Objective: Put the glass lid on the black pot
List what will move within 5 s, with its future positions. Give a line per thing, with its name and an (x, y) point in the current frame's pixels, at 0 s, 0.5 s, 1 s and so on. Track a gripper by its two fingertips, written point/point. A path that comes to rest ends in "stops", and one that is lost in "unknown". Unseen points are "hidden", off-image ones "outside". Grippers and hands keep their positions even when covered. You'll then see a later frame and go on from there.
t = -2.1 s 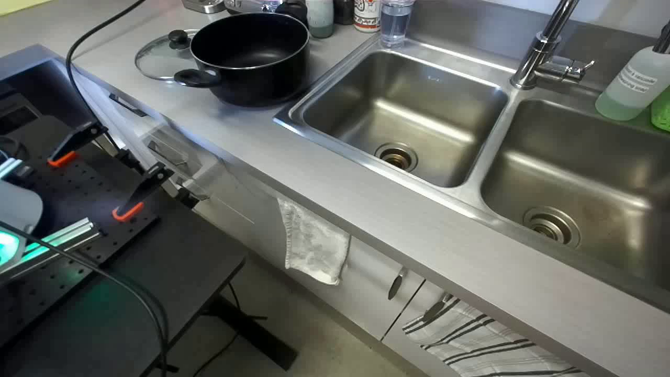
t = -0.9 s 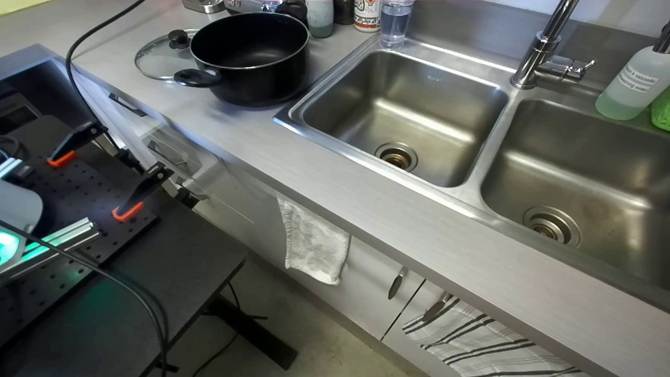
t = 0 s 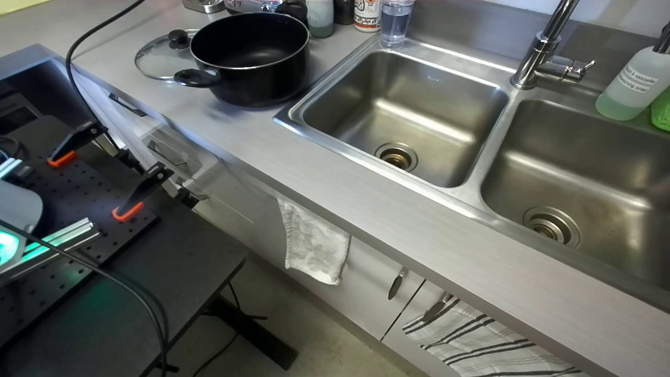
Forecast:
robot gripper: outside outside outside outside outside outside outside (140, 13)/(182, 4) (147, 19)/(189, 12) (151, 26)/(193, 20) (153, 30)/(194, 24)

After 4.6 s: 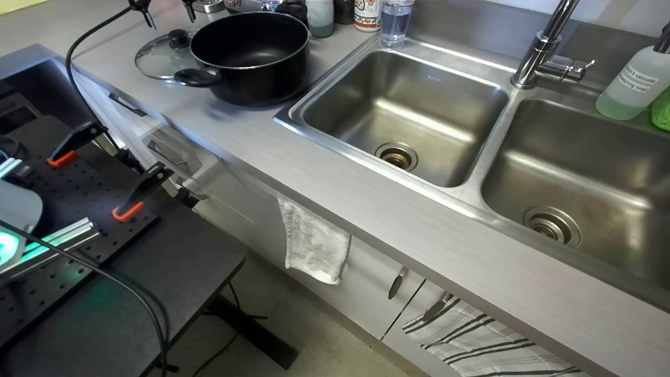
glass lid with black knob: (180, 55) (180, 55) (180, 55) (180, 55) (180, 55) (161, 44) (141, 31) (127, 22) (122, 12) (130, 5) (147, 4)
robot gripper: (152, 27)/(194, 22) (153, 30)/(194, 25) (154, 34)/(195, 28) (160, 36)/(192, 32) (166, 39)/(190, 35) (146, 30)/(169, 25) (123, 20)/(146, 13) (108, 11)/(131, 5) outside outside outside

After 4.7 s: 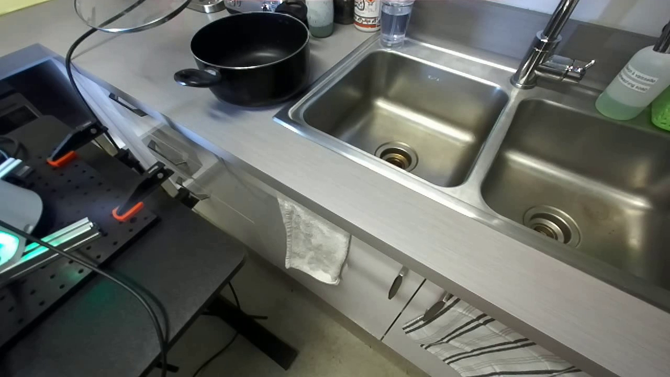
glass lid with black knob: (134, 3) (154, 4) (173, 6) (194, 11) (218, 16) (235, 23) (243, 26) (246, 30) (248, 33) stops
robot gripper: outside outside outside outside outside (223, 5)/(244, 2) (230, 11)/(251, 7) (234, 15)/(255, 11) (237, 17)/(258, 14) stops

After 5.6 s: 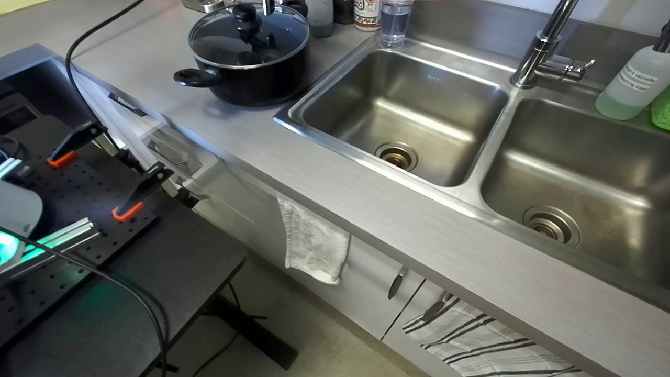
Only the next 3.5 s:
robot gripper: (227, 17)/(268, 14) (227, 15)/(267, 12) (227, 15)/(266, 12) (228, 16)/(265, 13) (236, 19)/(258, 16) (236, 19)/(258, 16) (231, 19)/(253, 16) (229, 19)/(250, 16)

